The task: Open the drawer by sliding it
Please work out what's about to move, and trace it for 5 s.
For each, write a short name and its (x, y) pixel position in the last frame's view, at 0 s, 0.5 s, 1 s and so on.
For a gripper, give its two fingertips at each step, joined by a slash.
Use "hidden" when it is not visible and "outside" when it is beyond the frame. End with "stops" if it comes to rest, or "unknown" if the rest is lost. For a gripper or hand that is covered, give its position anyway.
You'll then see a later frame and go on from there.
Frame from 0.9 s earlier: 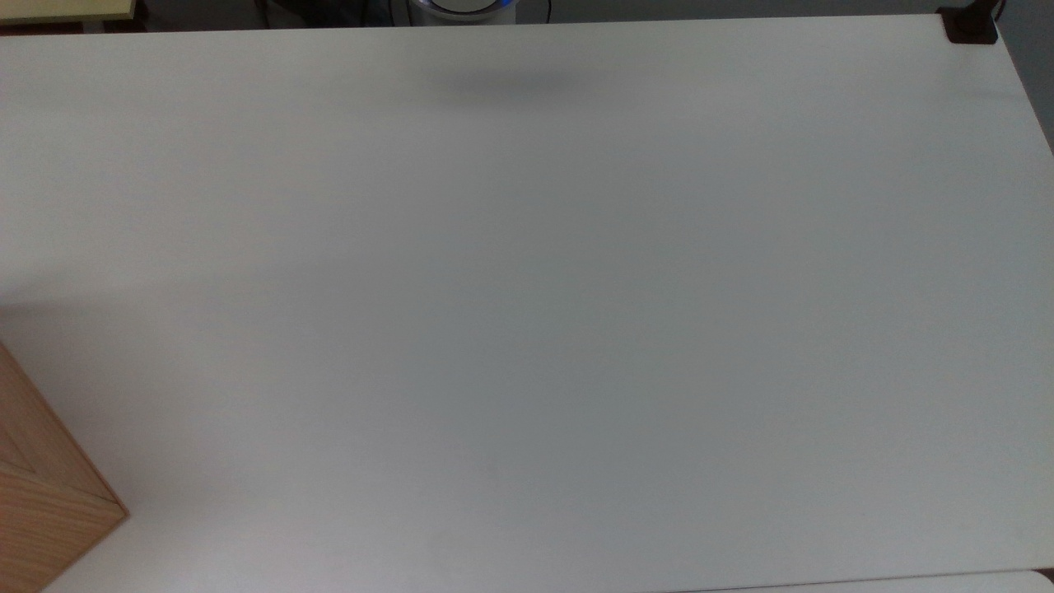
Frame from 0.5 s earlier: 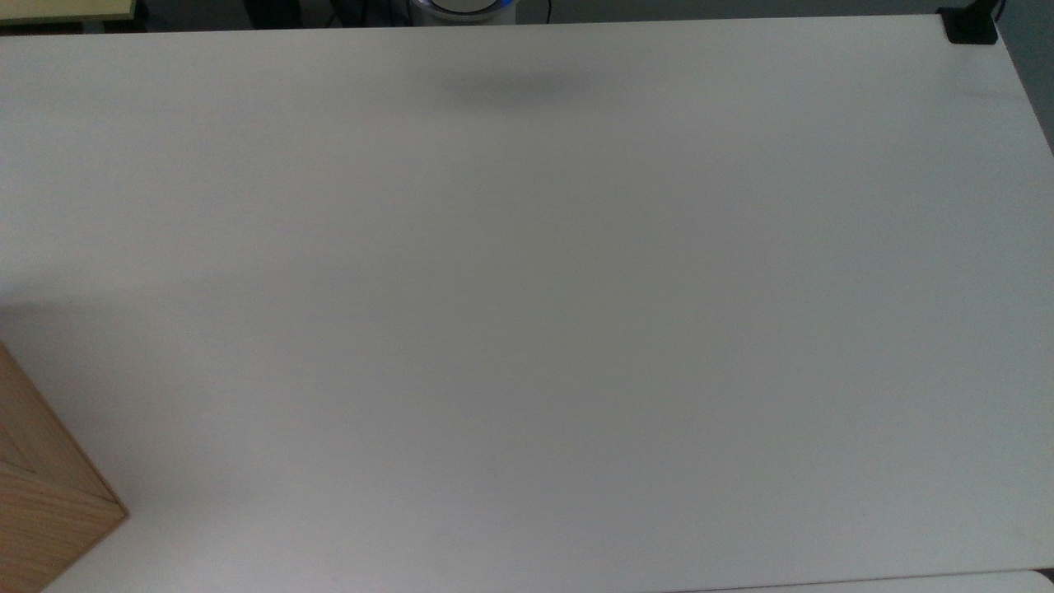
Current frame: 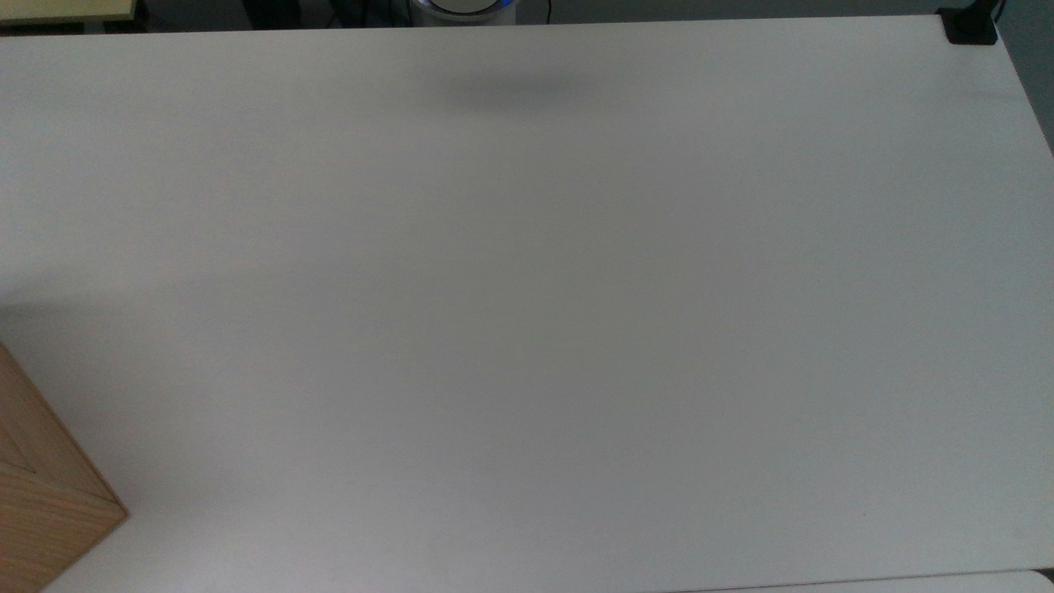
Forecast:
wooden drawer with black handle: (8, 451) (8, 451) (8, 451) (8, 451) (8, 451) (8, 451) (8, 451) (18, 394) (39, 335) (43, 326) (43, 326)
gripper: outside outside (182, 105)/(290, 101) (21, 244)/(128, 250) outside/(31, 276) outside outside outside (55, 198)/(72, 200) (163, 121)/(171, 121) (348, 54)/(385, 53)

